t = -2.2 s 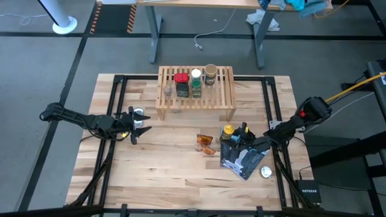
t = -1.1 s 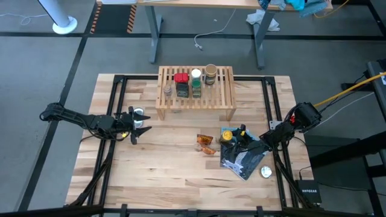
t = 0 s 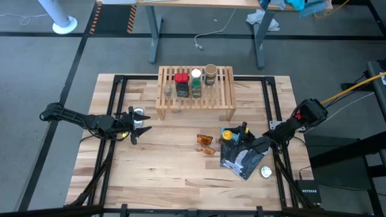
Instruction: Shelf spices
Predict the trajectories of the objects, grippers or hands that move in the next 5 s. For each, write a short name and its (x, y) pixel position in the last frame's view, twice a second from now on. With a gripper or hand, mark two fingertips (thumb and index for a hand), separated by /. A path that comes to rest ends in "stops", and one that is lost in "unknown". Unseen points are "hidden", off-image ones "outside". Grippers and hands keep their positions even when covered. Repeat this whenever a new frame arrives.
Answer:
tan-lidded spice jar: (210, 75) (210, 75) (210, 75) (210, 75) (210, 75) (210, 75) (210, 75) (210, 75) (210, 75) (216, 76) (231, 87)
human hand: outside outside outside outside (239, 216)/(243, 213) (235, 213)/(236, 208) (230, 210)/(229, 202) (226, 209)/(223, 199) (223, 212)/(223, 203) (226, 213)/(227, 204) outside
robot's right gripper: (221, 139)/(225, 129) (224, 133)/(228, 123) (230, 110)/(237, 101) (223, 91)/(229, 82) (217, 86)/(223, 75) (212, 80)/(216, 70) (209, 81)/(212, 70) (207, 82)/(208, 71) (207, 81)/(208, 73) (213, 80)/(213, 71) (228, 95)/(230, 84)

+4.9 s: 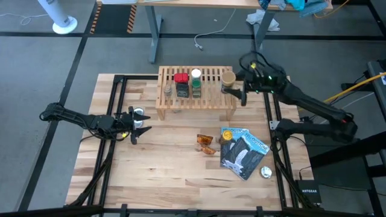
tan-lidded spice jar: (228, 82) (242, 107) (244, 120) (246, 128) (244, 134) (241, 140) (238, 145) (237, 148) (235, 151) stops
robot's right gripper: (224, 90)/(226, 79) (237, 114)/(240, 102) (239, 126)/(243, 116) (241, 134)/(245, 124) (240, 141)/(243, 131) (236, 147)/(239, 138) (233, 152)/(236, 143) (232, 154)/(235, 144) (230, 157)/(235, 145) (231, 157)/(236, 143) (237, 154)/(243, 139)

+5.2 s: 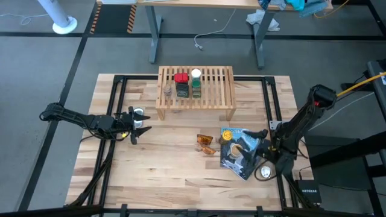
robot's left gripper: (151, 118)/(152, 127) (151, 118)/(152, 127) (151, 118)/(152, 127) (141, 101)/(146, 109) (140, 95)/(145, 103) (145, 95)/(149, 103) (149, 90)/(152, 98) (158, 87)/(161, 95) (158, 84)/(161, 92) stops
robot's right gripper: (236, 145)/(243, 130) (232, 135)/(237, 117) (230, 126)/(236, 109) (227, 121)/(234, 104) (223, 115)/(230, 99) (222, 110)/(229, 94) (221, 111)/(228, 95) (219, 114)/(226, 98) stops

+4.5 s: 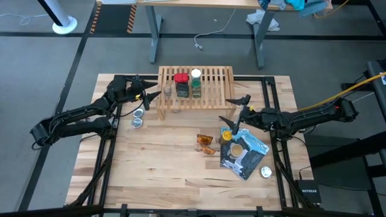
small clear spice shaker: (168, 92) (168, 92) (168, 92) (168, 92) (168, 92) (168, 92) (168, 92) (169, 93) (169, 92) (168, 93) (165, 101)
robot's left gripper: (158, 84)/(161, 92) (158, 84)/(161, 92) (158, 84)/(161, 91) (159, 86)/(161, 93) (163, 88)/(165, 94) (169, 88)/(170, 94) (170, 89)/(171, 96) (171, 90)/(172, 97) (172, 91)/(172, 96) (171, 89)/(171, 94) (166, 98)/(168, 104)

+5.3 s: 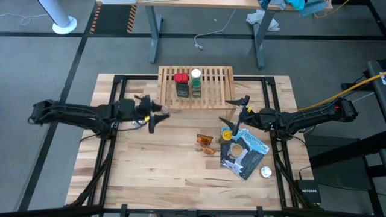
small clear spice shaker: (166, 112) (174, 133) (191, 152) (202, 162) (208, 163) (213, 163) (213, 164) (213, 165) stops
robot's left gripper: (168, 110)/(169, 116) (176, 131)/(178, 137) (193, 150)/(195, 157) (203, 161)/(206, 167) (212, 164)/(214, 171) (214, 160)/(216, 167) (214, 161)/(216, 169) (214, 162)/(216, 169) (214, 161)/(217, 171) (215, 159)/(218, 172) (214, 152)/(216, 166)

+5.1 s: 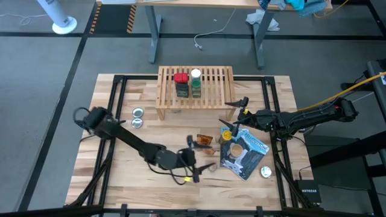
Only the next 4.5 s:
robot's left gripper: (211, 146)/(214, 160) (185, 115)/(191, 131) (162, 97)/(169, 111) (158, 93)/(165, 104) (171, 87)/(177, 98) (174, 86)/(178, 96) (179, 88)/(182, 98) (183, 89)/(186, 99) (184, 93)/(185, 97) (184, 93)/(185, 96)

